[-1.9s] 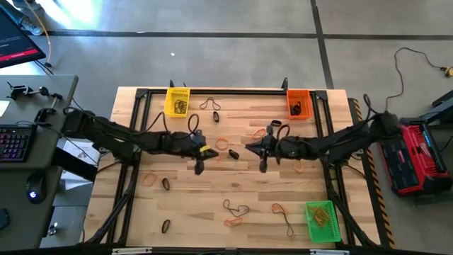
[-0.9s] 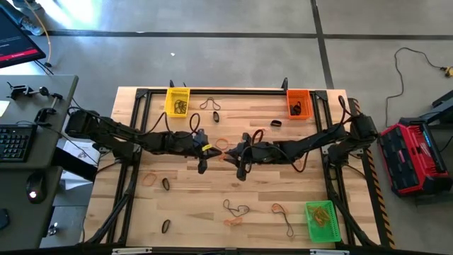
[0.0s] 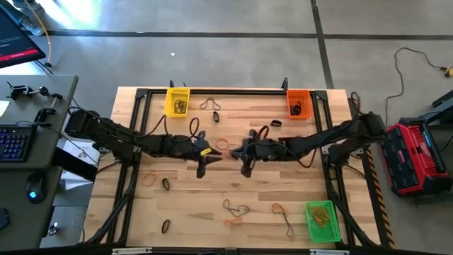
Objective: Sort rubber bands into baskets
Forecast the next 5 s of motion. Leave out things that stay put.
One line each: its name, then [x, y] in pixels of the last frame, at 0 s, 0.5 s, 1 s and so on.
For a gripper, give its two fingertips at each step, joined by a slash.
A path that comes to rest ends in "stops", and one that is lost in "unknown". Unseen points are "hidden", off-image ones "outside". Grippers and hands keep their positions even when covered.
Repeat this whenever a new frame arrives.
orange rubber band: [229, 155] [257, 169] hidden hidden hidden hidden hidden hidden hidden [321, 213] [321, 213]
robot's right gripper: [231, 153]/[231, 153] [259, 169]/[259, 169] [295, 199]/[295, 199] [321, 209]/[321, 209] [323, 215]/[323, 215] [325, 218]/[326, 214] [318, 215]/[320, 210] [276, 203]/[278, 197] [247, 203]/[248, 197] [240, 207]/[239, 202] [240, 209]/[238, 204]

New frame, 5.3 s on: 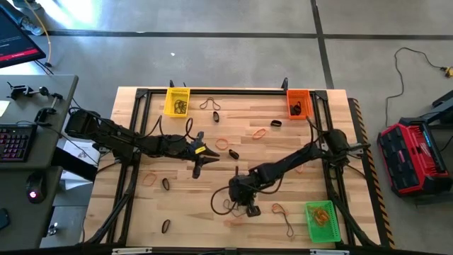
long thin dark rubber band: [236, 208] [233, 190] [231, 172] [227, 170] [225, 171] [224, 169] [223, 157] [210, 134] [193, 113] hidden hidden
robot's left gripper: [220, 157]/[219, 160] [220, 156]/[220, 159] [219, 157]/[219, 166] [220, 155]/[220, 164] [222, 155]/[222, 165] [221, 158]/[221, 162] [221, 154]/[221, 154] [207, 129]/[207, 129] [189, 103]/[189, 103] [178, 90]/[178, 90] [181, 98]/[181, 98]
robot's right gripper: [239, 205]/[239, 205] [238, 181]/[238, 181] [229, 162]/[229, 162] [223, 159]/[223, 159] [221, 159]/[221, 159] [221, 159]/[221, 159] [223, 159]/[224, 154] [230, 152]/[231, 149] [231, 148]/[231, 148] stops

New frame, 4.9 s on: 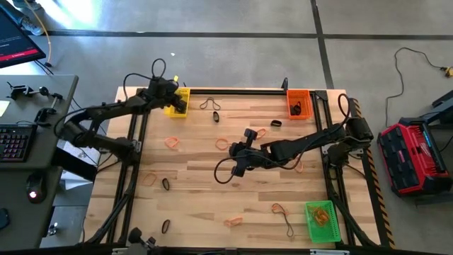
robot's left gripper: [181, 97]/[181, 97] [181, 102]/[181, 103] [180, 97]/[183, 99] [187, 101]/[188, 102] [192, 129]/[192, 129] [188, 156]/[188, 156] [180, 182]/[180, 183] [173, 203]/[173, 203] [168, 214]/[166, 219] [168, 218]/[167, 224] [169, 213]/[169, 214]

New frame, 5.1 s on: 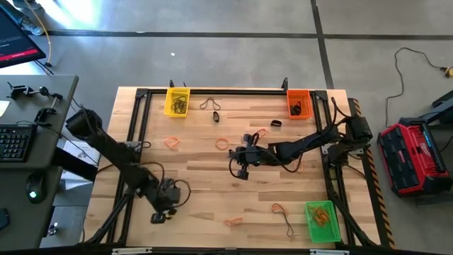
thick black rubber band: [168, 215] [190, 200] [208, 175] [218, 148] [224, 135] [225, 131] [225, 132] [225, 133] [226, 133] [232, 125] [251, 108]
robot's left gripper: [173, 209]/[173, 209] [191, 196]/[191, 196] [210, 168]/[210, 168] [216, 143]/[216, 143] [223, 129]/[223, 129] [223, 126]/[223, 126] [223, 126]/[223, 126] [224, 129]/[224, 129] [223, 130]/[224, 131] [223, 128]/[224, 132] [220, 126]/[222, 132]
robot's right gripper: [230, 156]/[230, 156] [230, 156]/[230, 156] [232, 152]/[232, 152] [233, 151]/[234, 145] [233, 141]/[232, 137] [229, 139]/[228, 136] [227, 141]/[226, 139] [225, 140]/[224, 138] [226, 137]/[225, 137] [228, 133]/[228, 133] [244, 105]/[244, 105]

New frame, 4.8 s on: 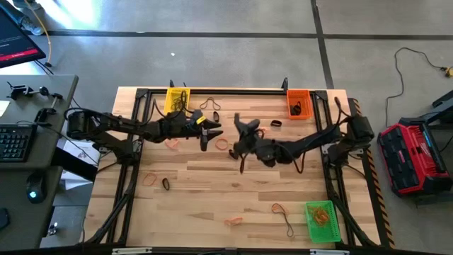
thick black rubber band: [236, 120] [273, 91] [294, 89] hidden hidden hidden hidden hidden hidden [300, 110] [300, 110]
robot's left gripper: [222, 126]/[223, 132] [215, 127]/[217, 133] [214, 128]/[216, 133] [213, 127]/[216, 132] [214, 127]/[216, 133] [214, 127]/[216, 133] [214, 127]/[216, 133] [214, 127]/[216, 133] [213, 127]/[216, 133] [214, 135]/[216, 141] [199, 150]/[199, 154]
robot's right gripper: [235, 121]/[235, 121] [258, 92]/[258, 92] [279, 90]/[279, 90] [297, 96]/[297, 96] [301, 103]/[301, 103] [300, 109]/[300, 109] [298, 104]/[303, 103] [286, 103]/[291, 101] [271, 125]/[271, 124] [262, 140]/[262, 139] [262, 140]/[262, 139]

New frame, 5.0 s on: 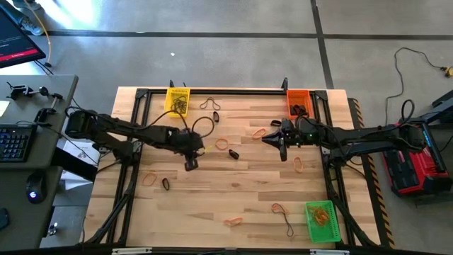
orange rubber band: hidden hidden hidden hidden [214, 154] [221, 160] [223, 161] [223, 159] [224, 155] [233, 156] [253, 169]
robot's left gripper: [199, 150]/[199, 154] [178, 145]/[180, 149] [171, 140]/[174, 145] [183, 144]/[183, 144] [215, 150]/[215, 151] [222, 159]/[222, 159] [223, 161]/[223, 161] [224, 161]/[224, 161] [224, 160]/[224, 161] [223, 156]/[223, 160] [222, 161]/[222, 165]
robot's right gripper: [262, 140]/[262, 139] [262, 140]/[262, 139] [262, 140]/[262, 139] [262, 139]/[262, 138] [258, 149]/[258, 148] [243, 159]/[244, 155] [223, 160]/[224, 152] [218, 158]/[219, 153] [220, 151]/[220, 151] [228, 151]/[228, 151] [249, 162]/[249, 162]

